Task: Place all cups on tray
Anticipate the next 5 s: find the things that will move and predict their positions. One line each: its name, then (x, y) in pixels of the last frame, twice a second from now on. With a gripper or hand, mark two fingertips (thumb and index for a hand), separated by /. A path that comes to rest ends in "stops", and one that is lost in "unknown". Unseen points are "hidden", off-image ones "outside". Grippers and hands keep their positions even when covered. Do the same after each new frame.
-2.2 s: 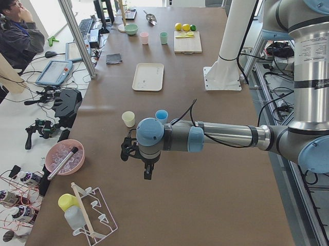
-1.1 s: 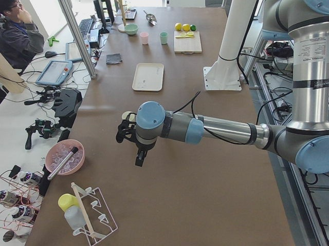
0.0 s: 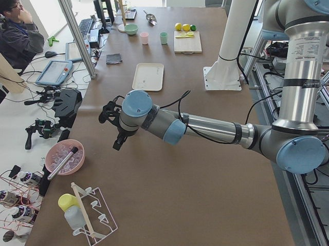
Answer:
pale yellow cup: hidden (129, 119) (129, 119) (129, 119) (129, 118) (129, 117) (129, 116) (131, 105) (135, 91) (138, 78) (140, 80)
person's hand: (20, 11)/(22, 7) (20, 11)/(22, 7) (20, 11)/(21, 7) (20, 11)/(21, 7) (19, 12)/(20, 7) (18, 12)/(19, 7) (17, 12)/(18, 7) (15, 13)/(15, 8) (12, 14)/(12, 9) (10, 15)/(9, 10) (13, 13)/(13, 8)
robot's left gripper: (118, 145)/(128, 128) (118, 127)/(126, 112) (116, 120)/(122, 106) (119, 123)/(124, 111) (122, 128)/(127, 116) (125, 127)/(129, 121) (126, 122)/(127, 122) (130, 105)/(131, 105) (138, 86)/(138, 86) (138, 85)/(138, 85) (138, 86)/(140, 81)
robot's right gripper: outside (152, 5)/(153, 2) (149, 17)/(150, 13) (149, 19)/(150, 15) (149, 19)/(150, 15) (149, 19)/(150, 15) (149, 19)/(150, 15) (149, 19)/(151, 15) stops

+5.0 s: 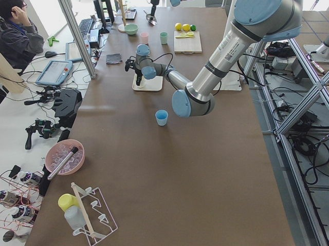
green cup: (163, 38) (163, 38) (163, 38) (163, 38) (162, 39) (160, 40) (159, 46) (157, 56) (156, 63) stops
robot's left gripper: (138, 86)/(139, 81) (120, 93)/(125, 83) (105, 108)/(113, 98) (104, 111)/(113, 100) (105, 111)/(113, 100) (105, 111)/(114, 100) (106, 112)/(114, 101) (107, 112)/(115, 101) (107, 112)/(116, 102) (109, 112)/(117, 101) (130, 112)/(136, 100)
robot's right gripper: (152, 20)/(153, 16) (158, 23)/(159, 19) (163, 31)/(164, 26) (163, 35)/(164, 30) (163, 35)/(163, 34) (162, 35)/(162, 35) (158, 43)/(158, 43) (157, 57)/(157, 56) (156, 60)/(157, 59) (152, 58)/(155, 53) (143, 41)/(146, 36)

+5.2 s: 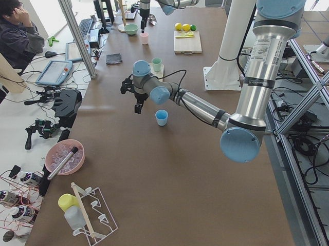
blue cup: (161, 117) (161, 117) (161, 117) (161, 114) (158, 103) (156, 93) (155, 86) (155, 80) stops
person's hand: (14, 13)/(15, 8) (17, 13)/(18, 7) (20, 12)/(21, 6) (24, 12)/(25, 6) (30, 15)/(33, 11) (35, 17)/(39, 15) (33, 15)/(37, 14) (31, 14)/(35, 12) (28, 14)/(31, 11) (25, 13)/(27, 10) (23, 13)/(23, 9)
robot's left gripper: (139, 113)/(144, 101) (153, 124)/(157, 113) (157, 129)/(161, 118) (158, 126)/(160, 120) (158, 118)/(158, 117) (154, 96)/(154, 95) (155, 84)/(155, 84) (152, 82)/(153, 80) (140, 86)/(143, 76) (122, 112)/(131, 101) (120, 122)/(130, 110)
robot's right gripper: (143, 34)/(145, 28) (146, 19)/(147, 14) (148, 18)/(148, 13) (148, 18)/(148, 13) (149, 18)/(149, 13) (150, 18)/(150, 13) (150, 19)/(150, 13) (150, 20)/(150, 14) (150, 23)/(150, 18) (146, 30)/(146, 25) (145, 35)/(145, 29)

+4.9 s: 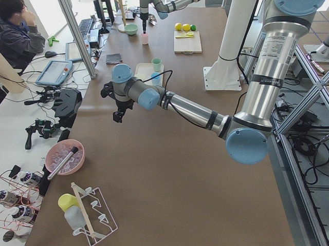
pink cup: (144, 38) (143, 39) (142, 39) (142, 45) (143, 54) (143, 63) stops
person's hand: (23, 13)/(24, 9) (22, 13)/(22, 8) (21, 13)/(21, 8) (20, 13)/(20, 8) (21, 13)/(21, 7) (21, 13)/(21, 7) (25, 13)/(24, 8) (41, 20)/(45, 20) (37, 19)/(41, 17) (20, 12)/(21, 7) (18, 12)/(19, 6)
robot's left gripper: (120, 122)/(130, 110) (120, 122)/(130, 111) (120, 123)/(130, 111) (118, 128)/(128, 116) (116, 135)/(126, 122) (117, 136)/(127, 123) (117, 136)/(127, 123) (115, 141)/(125, 128) (121, 165)/(132, 149) (140, 183)/(148, 165) (141, 179)/(148, 161)
robot's right gripper: (145, 33)/(145, 28) (146, 38)/(146, 34) (145, 38)/(145, 37) (141, 43)/(141, 43) (143, 55)/(143, 55) (147, 62)/(147, 61) (141, 59)/(143, 54) (134, 39)/(136, 34) (142, 11)/(141, 7) (155, 1)/outside (162, 4)/outside

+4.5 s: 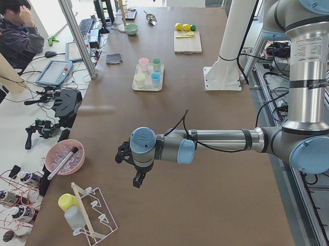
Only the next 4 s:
person's hand: (21, 12)/(21, 7) (18, 12)/(19, 6) (16, 13)/(17, 6) (15, 13)/(16, 6) (14, 14)/(14, 7) (13, 14)/(13, 7) (15, 14)/(14, 8) (18, 13)/(18, 8) (20, 13)/(20, 9)
robot's left gripper: (140, 183)/(148, 165) (141, 179)/(148, 161) (143, 181)/(149, 162) (146, 182)/(152, 164) stops
robot's right gripper: (154, 1)/outside (162, 4)/outside stops

